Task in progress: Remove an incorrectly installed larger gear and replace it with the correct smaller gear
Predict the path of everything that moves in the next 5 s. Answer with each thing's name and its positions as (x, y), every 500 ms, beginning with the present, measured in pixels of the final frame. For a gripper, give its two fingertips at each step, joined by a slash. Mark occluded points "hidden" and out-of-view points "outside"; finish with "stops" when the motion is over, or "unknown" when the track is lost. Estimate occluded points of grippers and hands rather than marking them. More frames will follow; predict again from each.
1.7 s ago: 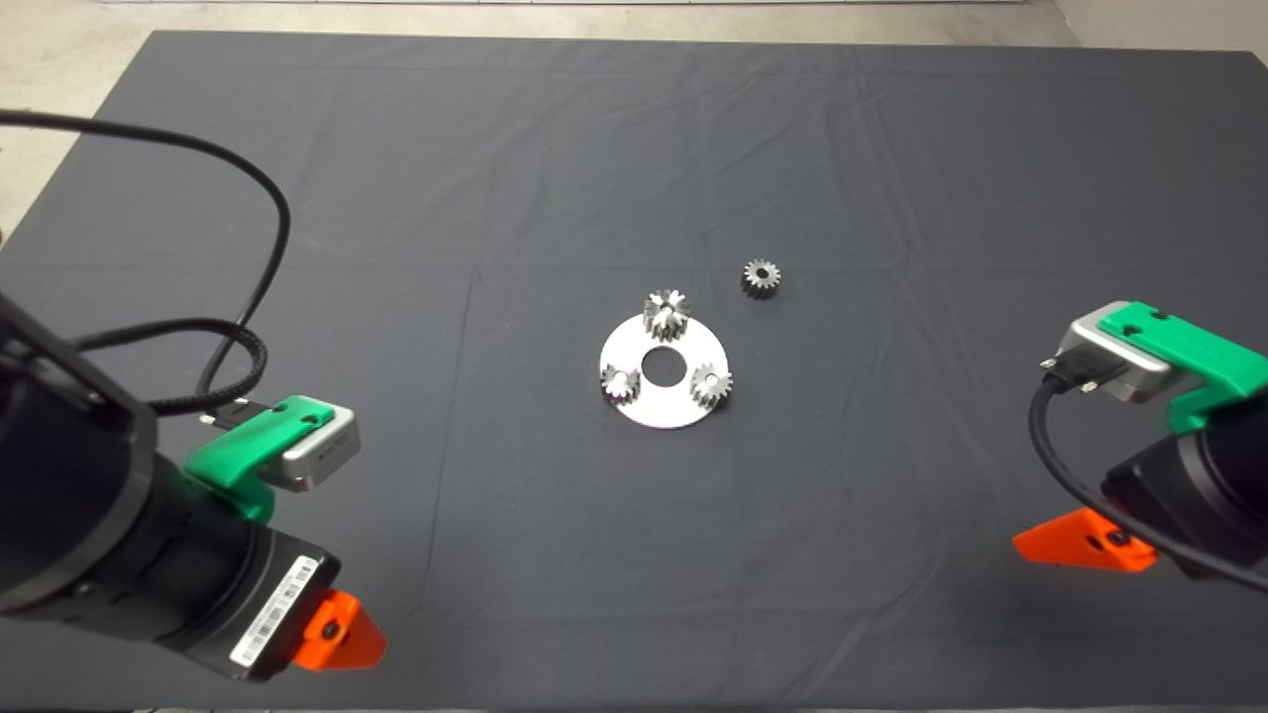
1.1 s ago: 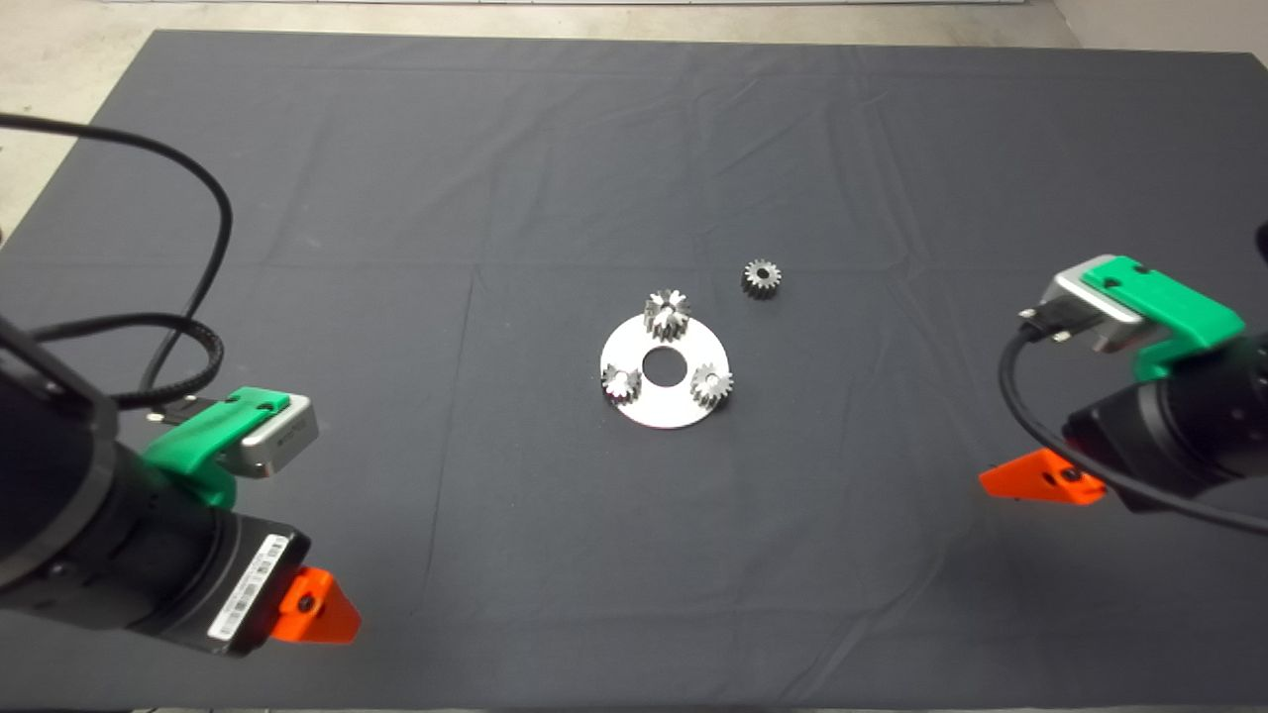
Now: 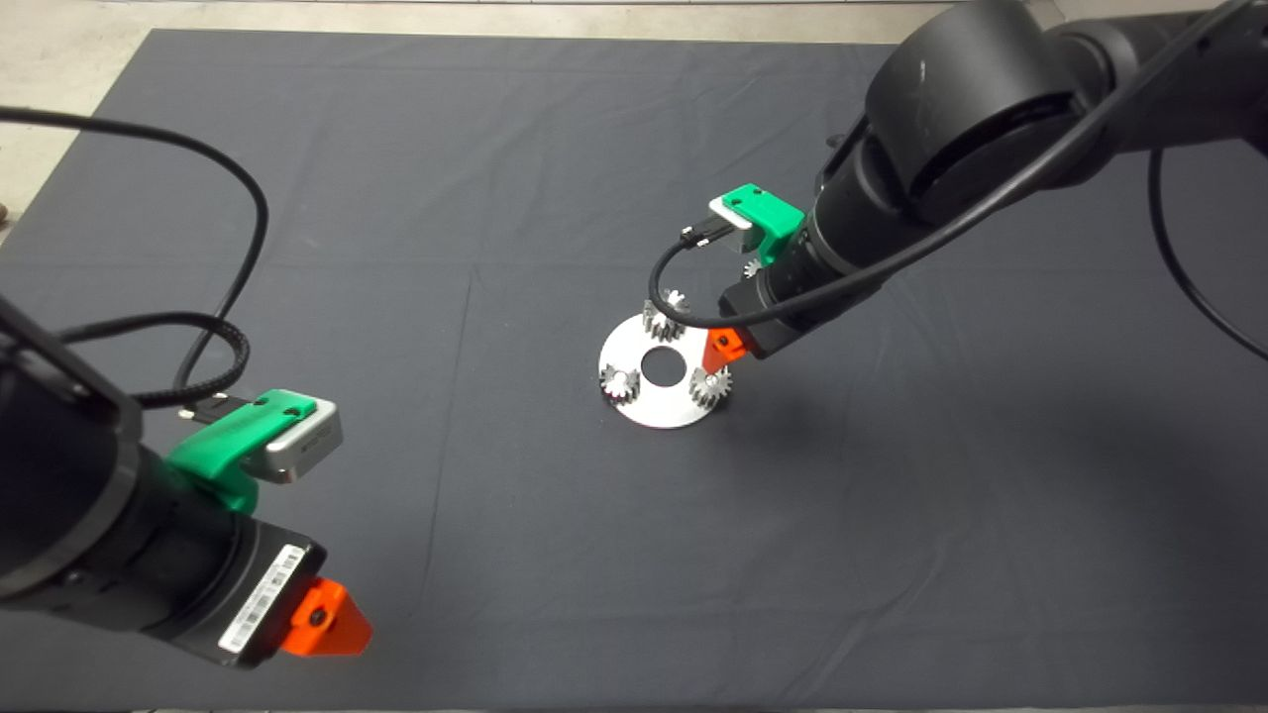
robot's left gripper: (221, 596)/(354, 637) (223, 597)/(356, 638) (225, 599)/(358, 641) (226, 599)/(358, 642) (224, 601)/(357, 643) (223, 602)/(356, 645) (222, 605)/(355, 648) (221, 607)/(353, 652) (229, 614)/(360, 659) (230, 614)/(361, 660) (239, 616)/(369, 661)
robot's right gripper: (713, 362)/(795, 317) (675, 357)/(753, 312) (674, 324)/(753, 288) (662, 320)/(739, 290) (632, 326)/(706, 297) (620, 324)/(692, 292) (632, 323)/(704, 294) (633, 327)/(704, 298) (638, 324)/(706, 297) (642, 326)/(704, 301) (645, 333)/(700, 312)

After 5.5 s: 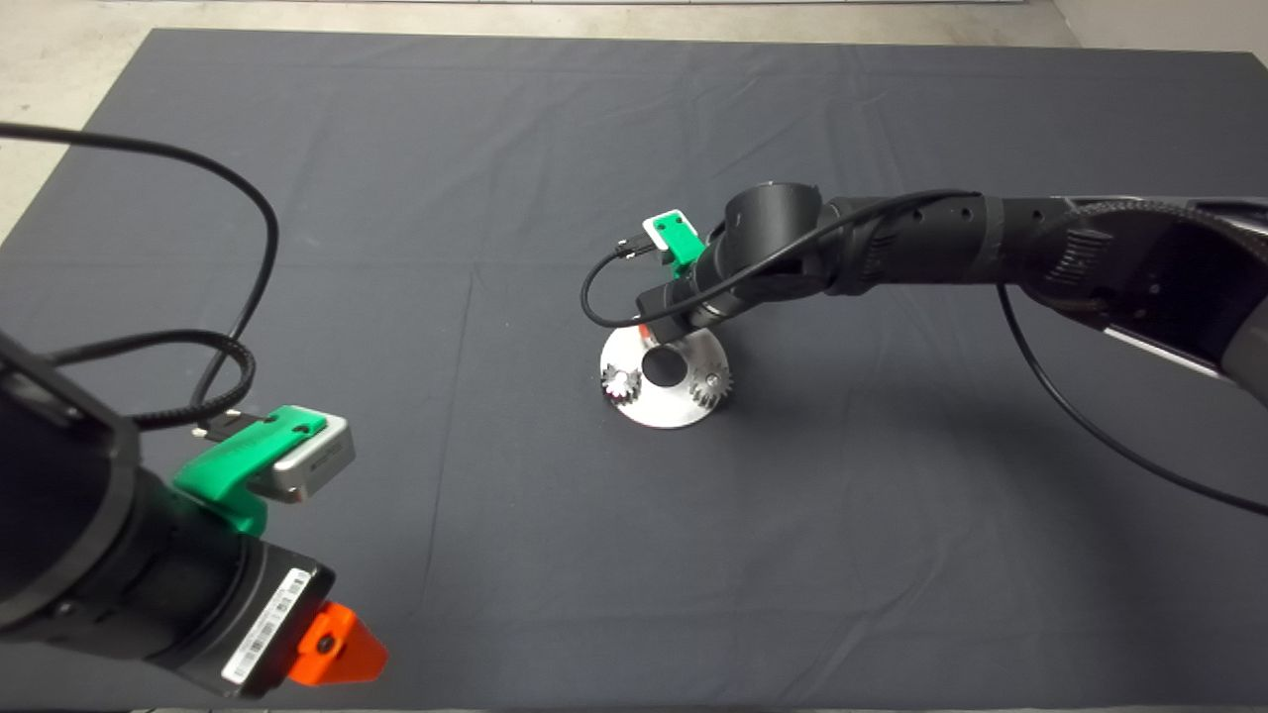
larger steel gear: hidden hidden hidden hidden hidden hidden hidden hidden hidden (860, 356) (854, 382)
robot's right gripper: (648, 331)/(696, 312) (651, 328)/(692, 312) (652, 327)/(688, 313) (653, 326)/(687, 313) (654, 326)/(686, 314) (653, 322)/(685, 309) (654, 314)/(688, 297) (726, 324)/(761, 311) (823, 348)/(861, 338) (848, 372)/(886, 361) (843, 403)/(880, 393)

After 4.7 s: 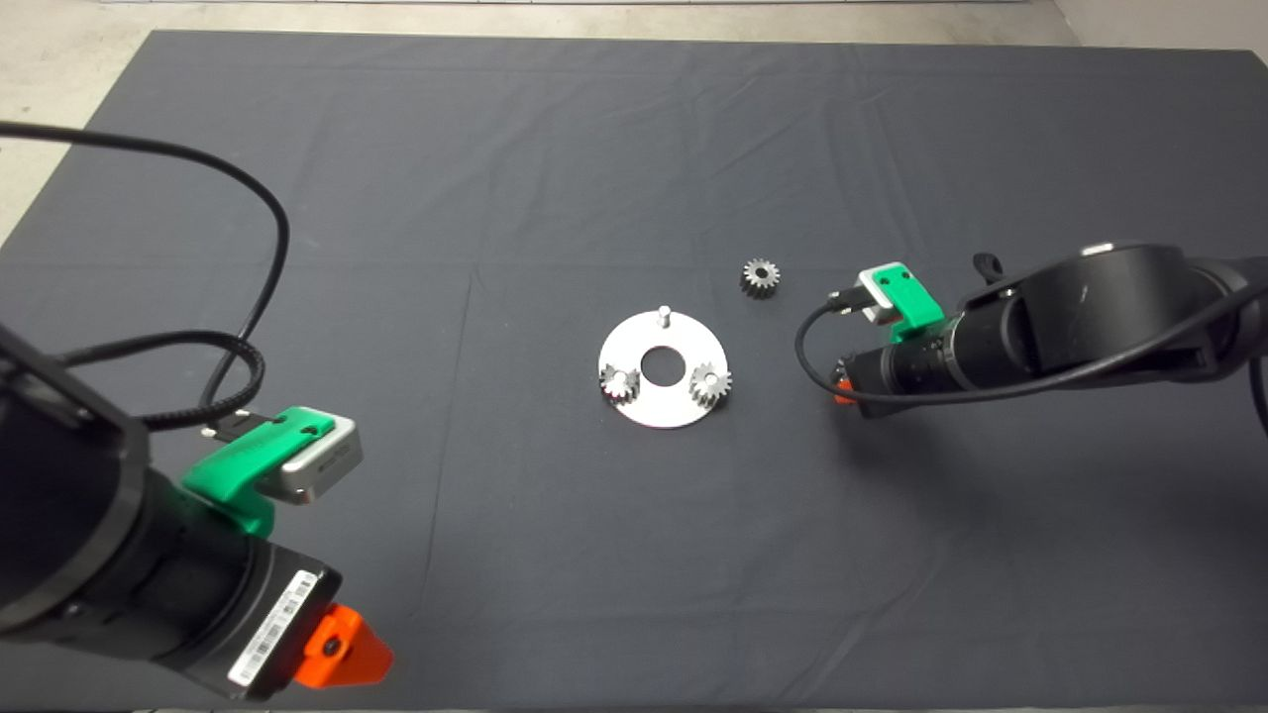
larger steel gear: (856, 376) (852, 387) (850, 393) stops
robot's left gripper: (245, 616)/(374, 664) (249, 617)/(377, 664) (289, 616)/(410, 684) (282, 621)/(404, 689) (262, 634)/(386, 700) (236, 639)/(366, 691) (233, 640)/(363, 690) (234, 640)/(363, 691) (234, 639)/(364, 691) (222, 646)/(354, 690) (210, 670)/(345, 709)
robot's right gripper: (846, 394)/(883, 383) (843, 403)/(879, 393) (839, 407)/(875, 397) (839, 399)/(875, 389) (835, 405)/(872, 395) (841, 394)/(882, 384) (838, 391)/(888, 378) (837, 321)/(898, 306) (805, 293)/(872, 279) (771, 283)/(848, 265) (772, 278)/(852, 262)

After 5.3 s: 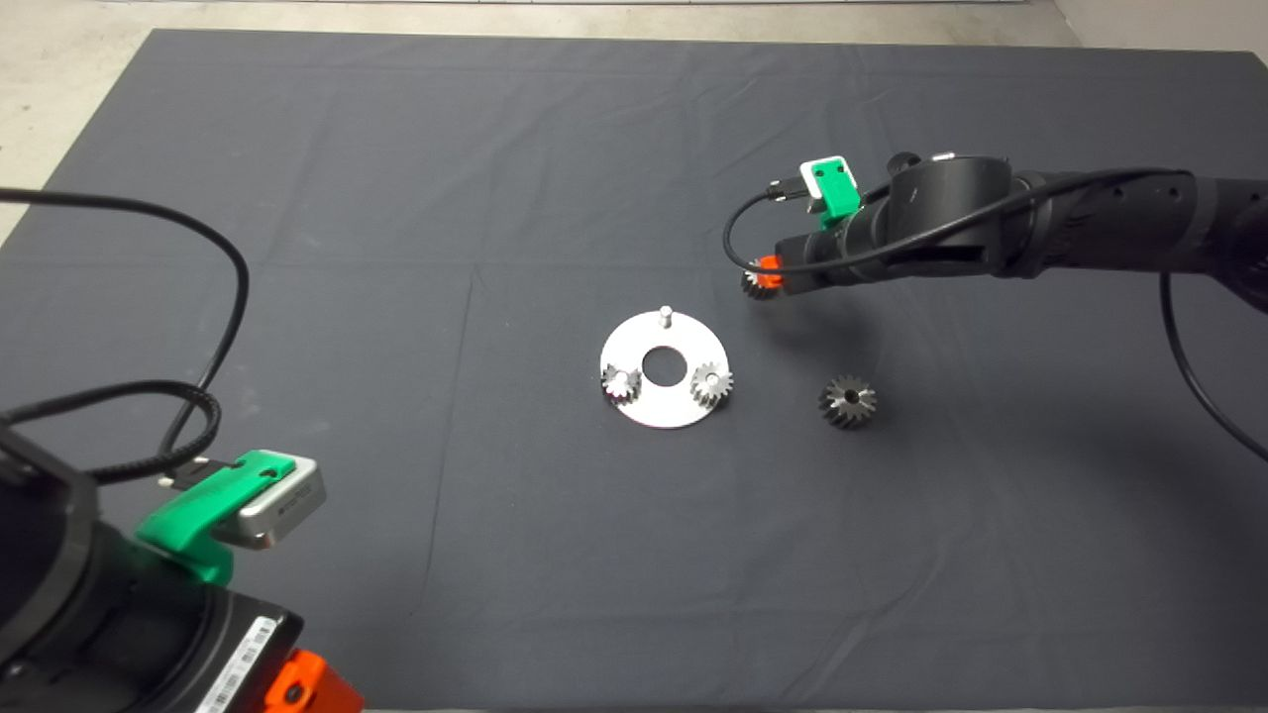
robot's left gripper: (211, 670)/(345, 709) (210, 671)/(344, 709) (210, 671)/(345, 709) (211, 681)/outside (211, 690)/outside stops
robot's right gripper: (767, 277)/(847, 261) (736, 307)/(809, 291) (738, 286)/(812, 269) (740, 272)/(811, 258) (724, 277)/(794, 266) (726, 280)/(795, 271) (726, 279)/(794, 272) (728, 279)/(791, 272) (717, 281)/(774, 273) stops

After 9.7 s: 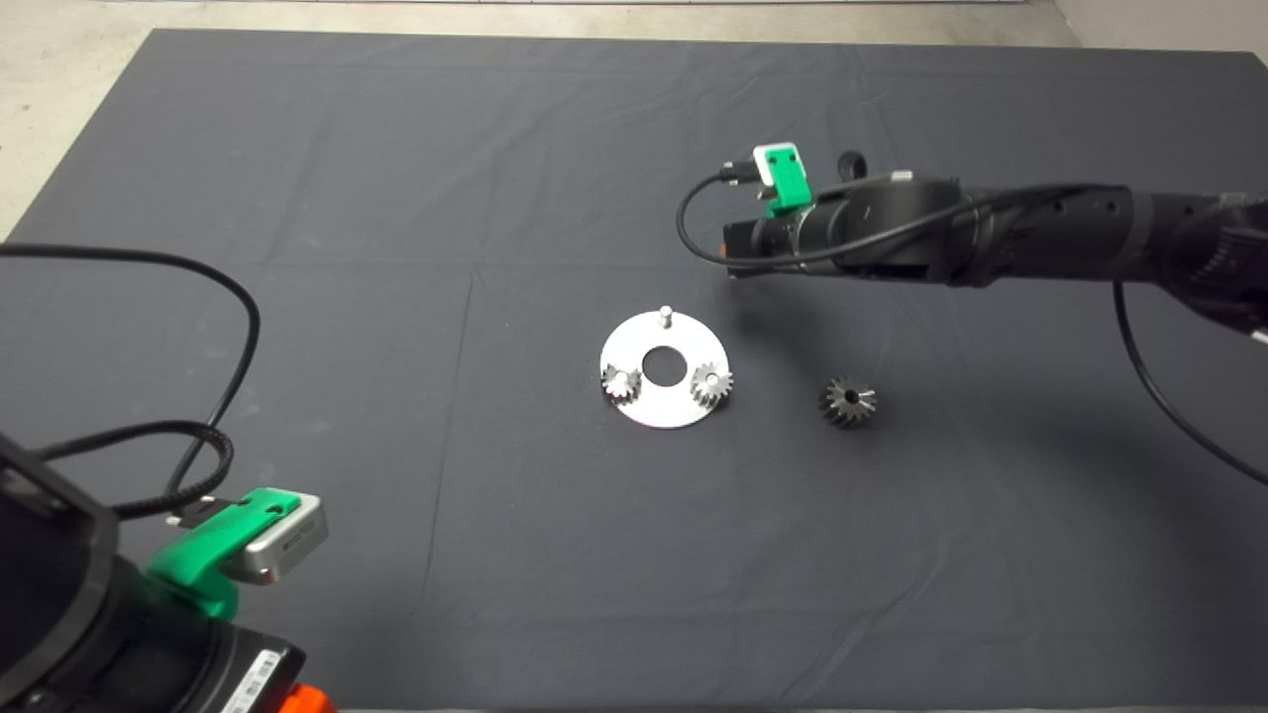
smaller steel gear: hidden hidden hidden hidden hidden (652, 265) hidden hidden hidden (654, 305) hidden
robot's left gripper: outside (208, 711)/outside (221, 705)/outside (273, 640)/(397, 679) (237, 660)/(364, 709) (205, 687)/outside (222, 685)/outside stops
robot's right gripper: (733, 243)/(762, 239) (683, 248)/(714, 240) (689, 255)/(722, 247) (676, 257)/(708, 246) (627, 275)/(660, 261) (659, 280)/(692, 263) (670, 287)/(701, 275) (652, 293)/(682, 281) (649, 303)/(679, 292) (642, 305)/(671, 294) (654, 295)/(683, 285)

